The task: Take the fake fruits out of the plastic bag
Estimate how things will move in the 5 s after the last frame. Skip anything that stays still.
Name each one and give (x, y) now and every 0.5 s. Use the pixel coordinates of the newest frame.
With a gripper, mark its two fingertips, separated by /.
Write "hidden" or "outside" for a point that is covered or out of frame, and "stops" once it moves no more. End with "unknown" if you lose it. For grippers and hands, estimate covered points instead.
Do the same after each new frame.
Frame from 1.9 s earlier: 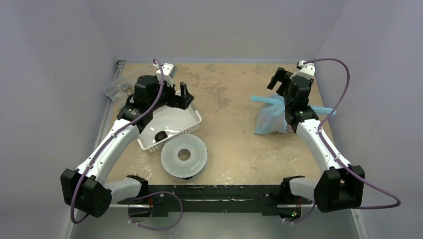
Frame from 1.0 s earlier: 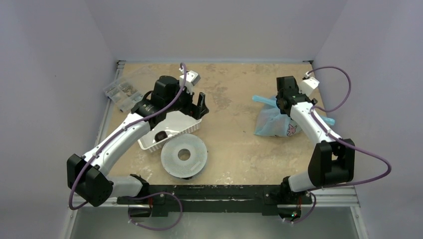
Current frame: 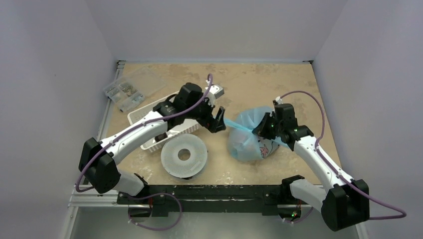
light blue plastic bag: (254, 135) (244, 143) (241, 145) stops
robot's left gripper: (213, 117)/(225, 128) (225, 132)/(234, 141) (232, 127)/(241, 137) (236, 141)/(243, 150) (237, 146)/(239, 149) (239, 148)/(239, 148) (238, 145)/(238, 145) (236, 136)/(236, 136) (236, 139)/(236, 139) (236, 141)/(236, 141) (238, 145)/(238, 145)
robot's right gripper: (253, 131)/(253, 131) (238, 138)/(239, 138) (245, 129)/(250, 131) (244, 129)/(251, 131) (245, 134)/(259, 136) (246, 131)/(252, 133) (252, 129)/(252, 129) (283, 118)/(283, 118) (265, 119)/(270, 122) (247, 129)/(257, 135) (249, 128)/(254, 133)

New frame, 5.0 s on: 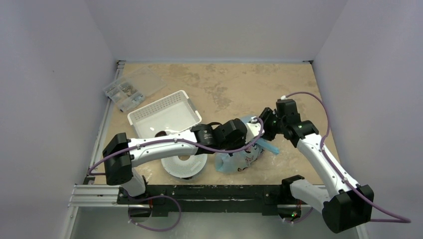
light blue plastic bag: (243, 147) (243, 145) (249, 141) (247, 142) (245, 143) (245, 143) (248, 142) stops
robot's left gripper: (238, 145)/(238, 145) (239, 145)/(239, 145) (241, 142)/(241, 142) (236, 135)/(241, 144) (237, 140)/(240, 145) stops
robot's right gripper: (249, 128)/(254, 133) (250, 128)/(250, 128) (270, 117)/(270, 117) (257, 121)/(257, 121) (255, 120)/(255, 120) (255, 120)/(255, 120) (273, 117)/(273, 117) (273, 113)/(279, 117) (259, 122)/(267, 126) (255, 126)/(258, 128) (268, 110)/(268, 110)

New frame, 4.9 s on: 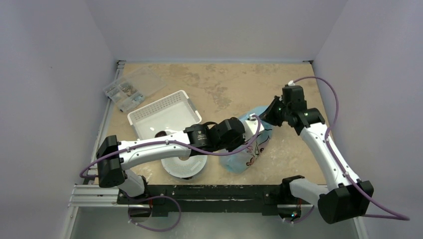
robot's left gripper: (239, 140)/(239, 140) (242, 141)/(242, 141) (236, 133)/(246, 152) (235, 122)/(248, 132) (247, 121)/(253, 123) (244, 128)/(244, 128) (225, 139)/(225, 139) (236, 152)/(236, 152) (240, 153)/(240, 153) (244, 157)/(244, 157) (242, 157)/(242, 157)
robot's right gripper: (260, 117)/(260, 117) (278, 107)/(278, 107) (261, 111)/(261, 111) (259, 111)/(259, 111) (257, 114)/(257, 114) (256, 114)/(256, 114) (264, 111)/(264, 111) (251, 99)/(251, 99) (252, 99)/(260, 103) (264, 116)/(283, 120) (286, 113)/(307, 121)

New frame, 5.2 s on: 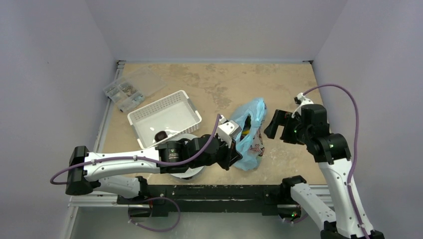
light blue plastic bag: (249, 135) (248, 134) (246, 134) (246, 135) (248, 135) (250, 136) (250, 138) (247, 125) (236, 126) stops
red fake fruit: hidden hidden hidden (246, 141) (246, 141) (244, 147) (239, 159) (238, 152) (228, 152) stops
robot's left gripper: (242, 156)/(242, 156) (250, 162)/(250, 162) (233, 163)/(244, 176) (202, 135)/(219, 142) (228, 137)/(243, 141) (226, 133)/(226, 133) (199, 130)/(199, 130) (212, 112)/(212, 112) (204, 140)/(212, 140) (204, 123)/(215, 128) (220, 104)/(232, 118)
robot's right gripper: (266, 131)/(285, 134) (251, 131)/(265, 133) (254, 141)/(254, 141) (255, 138)/(255, 138) (256, 138)/(256, 138) (265, 132)/(265, 132) (297, 116)/(297, 116) (282, 91)/(283, 92) (262, 121)/(280, 122) (264, 118)/(281, 125) (255, 122)/(270, 133)

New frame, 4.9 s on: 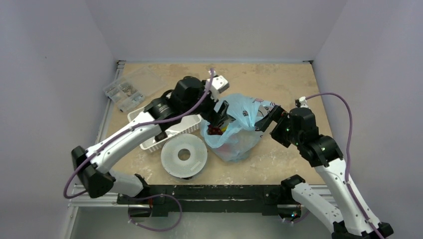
light blue plastic bag: (236, 126) (236, 126) (235, 126) (238, 124) (255, 117) (257, 118) (254, 121) (255, 122) (257, 126) (260, 131) (259, 131)
red fake fruit: (228, 152) (228, 152) (228, 152) (228, 152) hidden (258, 136) (256, 137) (254, 137) (257, 138) (260, 140) (261, 142)
dark red fake grapes: (216, 129) (216, 129) (218, 130) (221, 128) hidden (258, 124) (257, 125) (257, 125) (258, 128) (259, 131) hidden
robot's left gripper: (215, 104)/(227, 117) (224, 111)/(231, 118) (230, 113)/(230, 113) (229, 98)/(229, 98) (240, 72)/(240, 72) (232, 85)/(239, 82) (207, 108)/(219, 109) (224, 136)/(239, 140) (235, 153)/(236, 153) (239, 156)/(240, 156) (235, 153)/(240, 155)
robot's right gripper: (257, 124)/(271, 134) (255, 118)/(269, 128) (254, 116)/(268, 127) (251, 130)/(251, 130) (273, 134)/(273, 134) (262, 141)/(262, 141) (256, 149)/(256, 149) (252, 151)/(253, 151) (255, 139)/(268, 141) (258, 126)/(277, 129) (263, 149)/(282, 156)

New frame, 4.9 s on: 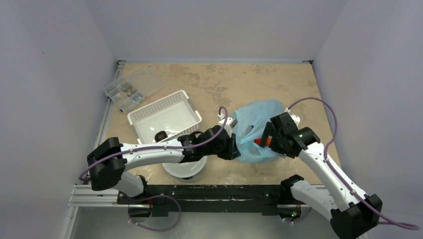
light blue plastic bag: (259, 131) (257, 132) (256, 132) (258, 131) (260, 124) (255, 123) (253, 122) (255, 126) (252, 131) (252, 133) (247, 136)
red fake fruit: (261, 142) (260, 143) (260, 143) (259, 142) (254, 138) (248, 140) stops
dark red fake grapes: hidden hidden hidden (260, 125) hidden hidden (252, 124) (253, 125) (254, 133) hidden hidden
robot's left gripper: (238, 154)/(240, 154) (228, 137)/(243, 144) (230, 138)/(247, 145) (254, 131)/(255, 131) (252, 90)/(252, 90) (226, 87)/(232, 88) (208, 112)/(223, 118) (225, 147)/(231, 149) (222, 158)/(222, 158) (228, 140)/(239, 146) (236, 159)/(242, 162)
robot's right gripper: (263, 145)/(282, 152) (262, 147)/(275, 152) (259, 144)/(274, 150) (258, 147)/(276, 153) (258, 153)/(259, 153) (246, 160)/(246, 160) (241, 156)/(251, 156) (247, 148)/(266, 153) (256, 154)/(268, 159) (256, 160)/(256, 160) (250, 146)/(265, 152)

